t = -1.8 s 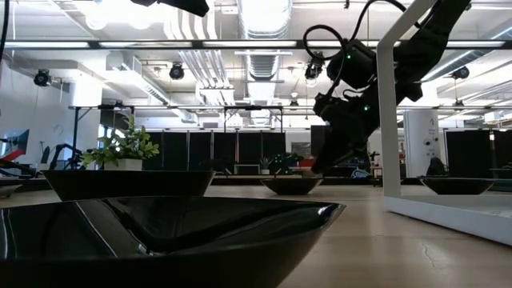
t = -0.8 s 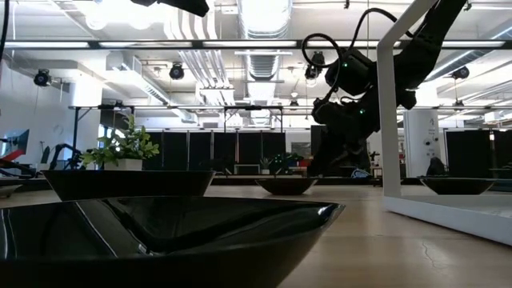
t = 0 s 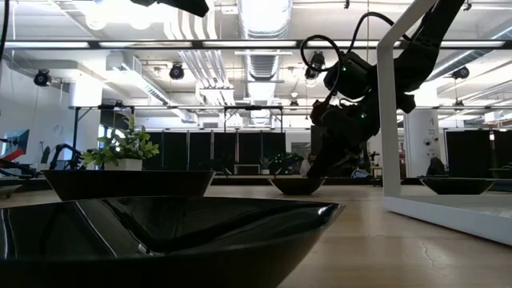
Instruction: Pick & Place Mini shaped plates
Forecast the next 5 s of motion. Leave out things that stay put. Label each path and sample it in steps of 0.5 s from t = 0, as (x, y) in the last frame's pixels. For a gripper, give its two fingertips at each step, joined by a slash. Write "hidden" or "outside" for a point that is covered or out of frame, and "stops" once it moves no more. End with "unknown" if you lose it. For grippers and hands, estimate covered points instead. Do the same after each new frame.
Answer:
black oval mini dish: (297, 186) (298, 186) (299, 185) (299, 185) (300, 185) (299, 185) (301, 184) (301, 172) (299, 154) (344, 113) (401, 77)
robot's right gripper: (308, 176)/(309, 177) (307, 175)/(308, 175) (307, 173)/(307, 174) (311, 175)/(311, 176) (315, 178)/(315, 179) (317, 179)/(317, 180) (321, 182)/(322, 184) (321, 183)/(321, 183) (322, 153)/(322, 153) (373, 114)/(373, 114) (434, 76)/(434, 77)

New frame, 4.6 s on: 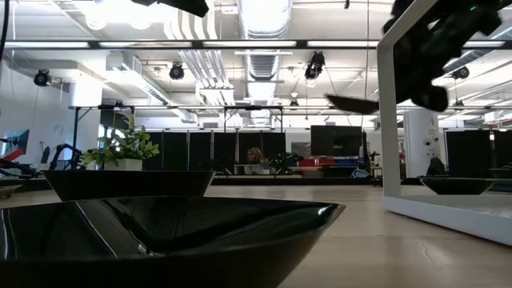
black oval mini dish: (354, 105) (413, 70) (477, 46) hidden hidden hidden hidden hidden hidden hidden hidden
robot's left gripper: (203, 13)/(206, 10) (203, 13)/(206, 10) (204, 13)/(206, 10) (204, 12)/(207, 10) (207, 6)/(208, 3) (207, 4)/(208, 0) stops
robot's right gripper: (384, 105)/(384, 105) (441, 70)/(441, 70) outside outside outside outside outside outside outside outside outside

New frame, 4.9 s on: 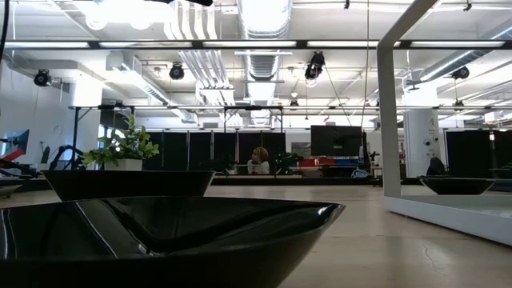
robot's left gripper: (209, 2)/outside (204, 5)/(203, 1) (166, 46)/(167, 42) (80, 98)/(86, 96) (29, 136)/(37, 137) (6, 163)/(15, 165) (1, 185)/(11, 186) outside/(5, 187) outside/(0, 185) outside outside
robot's right gripper: outside (499, 46)/(507, 51) (427, 26)/(432, 31) (417, 18)/(422, 23) stops

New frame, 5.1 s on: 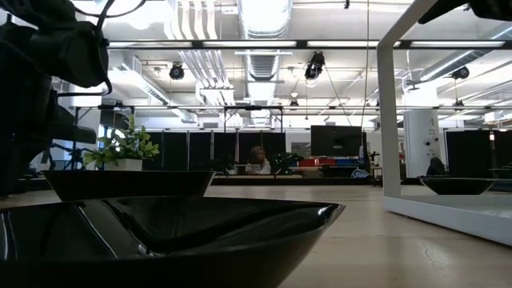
robot's left gripper: outside (1, 177)/(1, 177) outside/(7, 179) (4, 185)/(14, 186) outside/(8, 186) outside outside outside (1, 188)/(1, 188) (19, 174)/(19, 174) (22, 175)/(27, 175)

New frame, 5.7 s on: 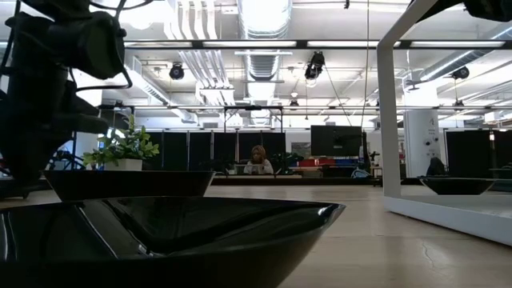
footed rectangular mini dish: (11, 189) (8, 189) (5, 189) (24, 168) (113, 140) (210, 146) (256, 167) (264, 175) (260, 182) stops
robot's left gripper: (19, 183)/(26, 184) (12, 184)/(19, 185) outside/(6, 194) (25, 167)/(25, 167) (128, 123)/(128, 123) (233, 131)/(233, 131) (259, 162)/(259, 162) (266, 167)/(266, 167) (261, 181)/(261, 181) stops

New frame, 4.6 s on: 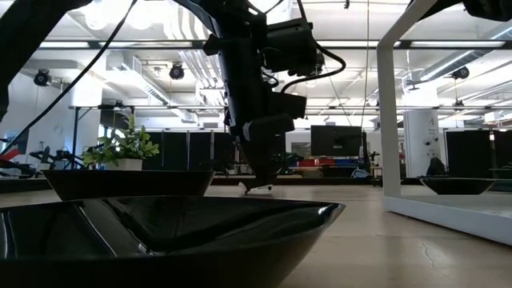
robot's left gripper: (262, 180)/(262, 181) (262, 181)/(263, 181) (262, 174)/(264, 175) (264, 115)/(267, 114) (232, 46)/(235, 44) (205, 19)/(209, 17) (191, 4)/(195, 1) outside outside stops
robot's right gripper: (409, 15)/(412, 21) (408, 15)/(412, 21) (409, 15)/(412, 21) (408, 14)/(412, 20) (383, 23)/(387, 29) (334, 34)/(338, 39) (301, 83)/(305, 87) (285, 128)/(290, 131) (286, 148)/(292, 151) (273, 153)/(286, 159) (268, 171)/(280, 177)

